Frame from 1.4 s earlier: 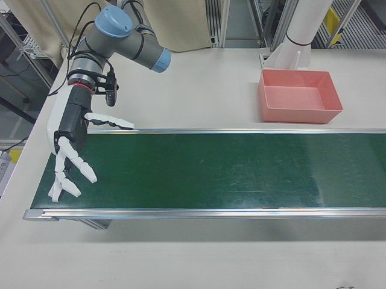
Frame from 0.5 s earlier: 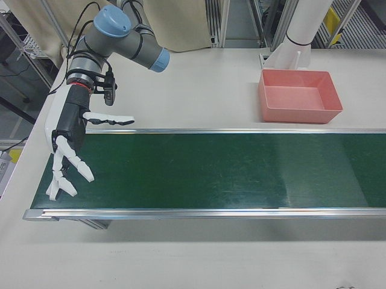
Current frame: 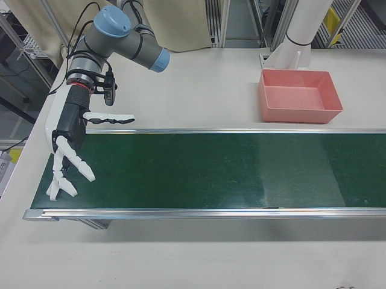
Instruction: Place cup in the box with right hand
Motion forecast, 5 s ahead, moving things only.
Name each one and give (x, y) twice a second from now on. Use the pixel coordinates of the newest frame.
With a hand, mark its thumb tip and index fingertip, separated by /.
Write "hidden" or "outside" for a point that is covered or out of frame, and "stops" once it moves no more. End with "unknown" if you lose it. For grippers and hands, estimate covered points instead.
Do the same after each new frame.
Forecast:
five-fingered robot hand: (134, 119)/(93, 179) (134, 122)/(95, 180) (134, 126)/(96, 180) (130, 135)/(98, 180) (125, 144)/(99, 180) (121, 144)/(99, 181) (117, 144)/(98, 182) (130, 126)/(96, 186) (122, 119)/(96, 188) (105, 118)/(96, 191) (109, 120)/(96, 192)

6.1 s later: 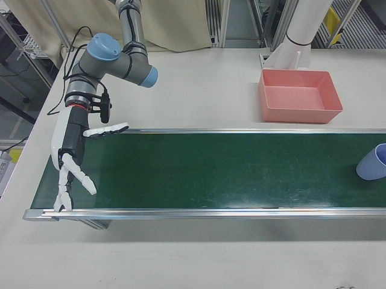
blue plastic cup: (378, 161) (358, 161) (339, 161) (320, 161) (300, 161) (279, 161) (258, 161) (236, 161) (215, 161) (193, 161) (172, 159)
five-fingered robot hand: (128, 126)/(95, 193) (122, 141)/(103, 194) (116, 156)/(111, 195) (123, 156)/(119, 196) (150, 135)/(125, 198) (159, 139)/(139, 198) (164, 142)/(148, 197) (168, 144)/(153, 196) (174, 141)/(162, 191) (180, 139)/(170, 186) (183, 136)/(176, 181)

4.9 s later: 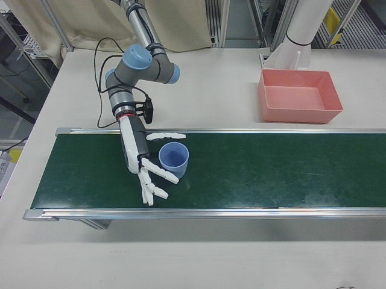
blue plastic cup: (174, 160) (156, 151) (145, 139) (185, 107) (249, 82) (311, 59) (311, 66) (311, 74) hidden hidden (303, 103)
five-fingered robot hand: (185, 137)/(178, 182) (170, 133)/(162, 171) (160, 124)/(152, 157) (187, 85)/(197, 116) (246, 64)/(265, 87) (303, 46)/(331, 61) (309, 50)/(333, 70) (314, 53)/(335, 78) (312, 48)/(334, 75) (320, 53)/(341, 76) (327, 57)/(347, 76)

